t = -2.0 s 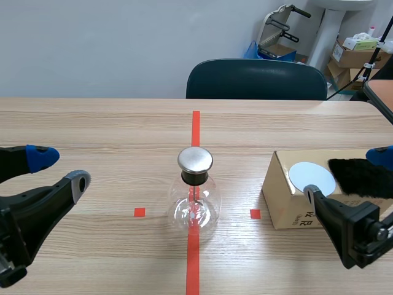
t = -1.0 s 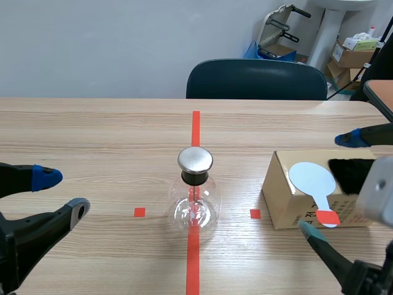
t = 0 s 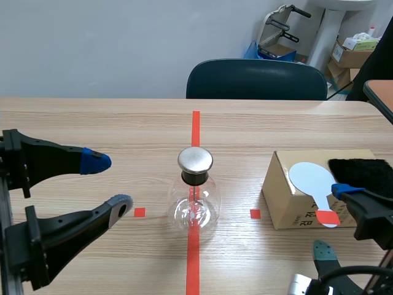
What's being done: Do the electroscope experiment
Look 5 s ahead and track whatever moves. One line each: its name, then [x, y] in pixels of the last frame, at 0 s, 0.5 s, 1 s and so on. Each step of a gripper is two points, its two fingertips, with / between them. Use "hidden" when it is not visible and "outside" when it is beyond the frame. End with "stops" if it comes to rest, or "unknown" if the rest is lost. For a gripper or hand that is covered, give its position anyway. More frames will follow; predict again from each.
robot's left gripper: [111, 166]/[128, 196] [127, 180]/[143, 216] [134, 195]/[149, 233] [134, 194]/[148, 232] [134, 194]/[148, 232] [130, 208]/[144, 246] stops
robot's right gripper: [316, 247]/[335, 196] [321, 227]/[339, 180] [319, 227]/[337, 180] [327, 207]/[328, 204] stops

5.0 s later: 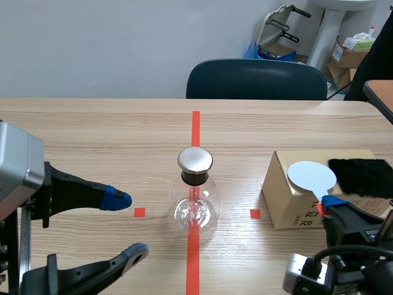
white plastic paddle: [315, 183] [315, 183] [315, 183] [319, 176] [311, 128] [266, 124] [257, 131] [260, 139] [262, 146] stops
robot's left gripper: [131, 206]/[144, 243] [131, 206]/[144, 243] [130, 207]/[144, 244] [127, 200]/[142, 235] [121, 211]/[132, 236] [119, 221]/[119, 221] [131, 225]/[131, 225] [153, 227]/[153, 227] [166, 217]/[166, 217] [167, 211]/[167, 211] [168, 213]/[168, 213]
robot's right gripper: [326, 207]/[326, 206] [326, 207]/[326, 206] [326, 207]/[326, 206] [327, 204]/[328, 203] [330, 160]/[330, 160] [270, 134]/[271, 133] [256, 176]/[256, 175] [265, 175]/[265, 174] [269, 172]/[269, 172] stops

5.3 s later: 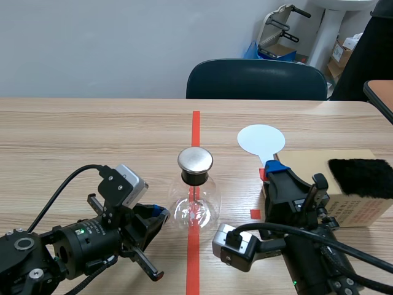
white plastic paddle: [263, 147] [263, 147] [263, 147] [263, 147] [263, 147] [263, 147] [263, 147] [263, 147] [261, 148] [227, 147] [201, 157]
robot's left gripper: [168, 213]/[168, 213] [168, 214]/[168, 214] [169, 211]/[169, 211] [169, 212]/[169, 212] [169, 212]/[169, 212] [169, 212]/[169, 212] [169, 216]/[169, 216] [170, 213]/[170, 213] [165, 210]/[165, 210] [166, 216]/[166, 216] [157, 213]/[157, 213]
robot's right gripper: [270, 171]/[270, 171] [270, 171]/[270, 171] [270, 171]/[270, 171] [270, 171]/[270, 171] [270, 171]/[270, 171] [270, 171]/[270, 171] [270, 171]/[270, 171] [270, 171]/[270, 171] [268, 172]/[268, 171] [238, 171]/[239, 170] [216, 182]/[216, 182]

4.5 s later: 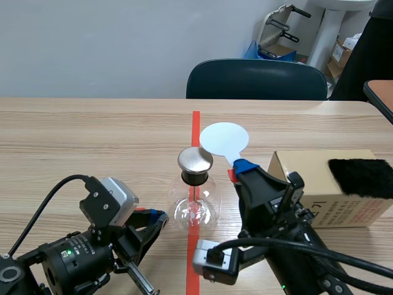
white plastic paddle: [227, 147] [201, 157] [221, 150] [241, 144] [272, 137] [268, 137] [222, 148] [206, 156] [200, 158] [233, 147] [276, 136]
robot's left gripper: [166, 216]/[166, 216] [157, 213]/[157, 213] [157, 212]/[157, 212] [157, 212]/[157, 212] [165, 219]/[165, 219] [165, 214]/[165, 214] stops
robot's right gripper: [238, 171]/[239, 170] [216, 182]/[216, 182] [213, 184]/[213, 184] [240, 170]/[240, 170] [283, 160]/[284, 160] [282, 160]/[282, 160] [234, 173]/[234, 172] [213, 184]/[213, 184] [213, 184]/[213, 184] [246, 168]/[246, 168] [290, 160]/[290, 159]

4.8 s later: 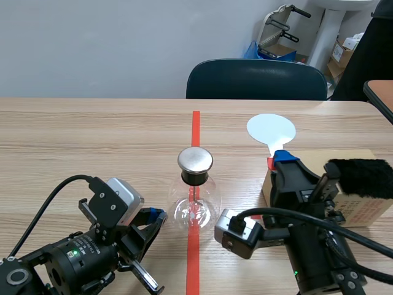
white plastic paddle: [273, 136] [281, 136] [289, 136] [289, 136] [289, 136] [289, 136] [289, 136] [318, 127] [362, 124] [386, 166] [381, 188]
robot's left gripper: [165, 215]/[165, 215] [165, 215]/[165, 215] [165, 215]/[165, 215] [165, 215]/[165, 215] [165, 215]/[165, 215] [165, 215]/[165, 215] [165, 215]/[165, 215] [162, 219]/[162, 219] [156, 216]/[170, 234] [134, 213]/[146, 236] [98, 227]/[107, 256]
robot's right gripper: [279, 161]/[279, 160] [293, 160]/[293, 159] [293, 160]/[293, 159] [293, 160]/[293, 159] [293, 160]/[293, 159] [293, 160]/[293, 159] [293, 160]/[293, 159] [310, 121]/[310, 121] outside outside outside

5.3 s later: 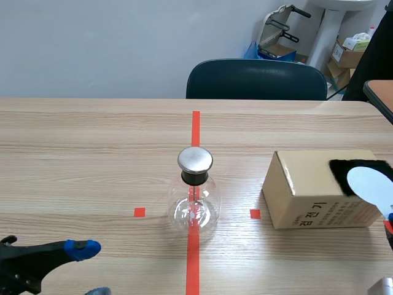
white plastic paddle: [376, 194] [377, 197] [392, 187] [392, 186] [392, 182] [384, 191] [352, 202] [347, 205] [359, 200] [379, 195] [378, 196]
robot's left gripper: [96, 250]/[103, 286] [94, 248]/[100, 286] [94, 248]/[100, 286] [94, 248]/[100, 286] [94, 248]/[100, 286] [100, 246]/[108, 283] [101, 246]/[108, 283] [102, 247]/[109, 284] [102, 247]/[109, 284] [103, 249]/[111, 285] [104, 250]/[112, 286]
robot's right gripper: outside outside outside outside outside outside outside [377, 234]/[377, 233] [366, 238]/[367, 238] [379, 233]/[379, 233] outside

